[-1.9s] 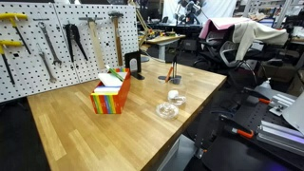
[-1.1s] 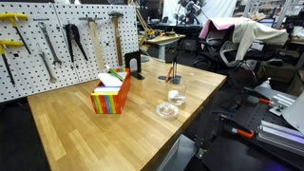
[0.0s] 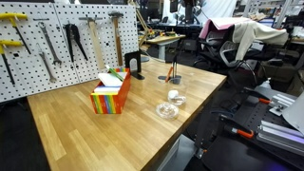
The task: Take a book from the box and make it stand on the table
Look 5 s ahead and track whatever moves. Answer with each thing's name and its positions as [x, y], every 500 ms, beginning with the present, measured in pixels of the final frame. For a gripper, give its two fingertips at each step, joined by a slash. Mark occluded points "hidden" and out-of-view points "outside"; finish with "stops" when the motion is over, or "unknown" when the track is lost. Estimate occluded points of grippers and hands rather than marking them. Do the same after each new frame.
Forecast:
gripper: [187, 19]/[175, 13] [182, 20]/[169, 14] [171, 31]/[156, 27] [157, 32]/[142, 29] [156, 33]/[141, 30] [142, 42]/[129, 43] [130, 51]/[118, 56] [123, 57]/[109, 62] [123, 56]/[109, 61] [121, 60]/[107, 65] [117, 65]/[104, 70]

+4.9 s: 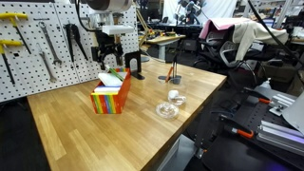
small green book: [115, 74] [115, 74] [116, 73] [117, 73] [118, 72] [119, 65] [120, 58] [129, 58] [144, 67] [154, 80] [153, 84]
gripper: [118, 64]/[104, 70] [116, 63]/[103, 69] [118, 64]/[105, 70] [117, 66]/[108, 70] [114, 67]/[111, 68] [113, 61]/[111, 62] [115, 50]/[113, 50] [127, 49]/[124, 49] [144, 60]/[141, 61] [153, 73]/[151, 74] [152, 77]/[150, 77]

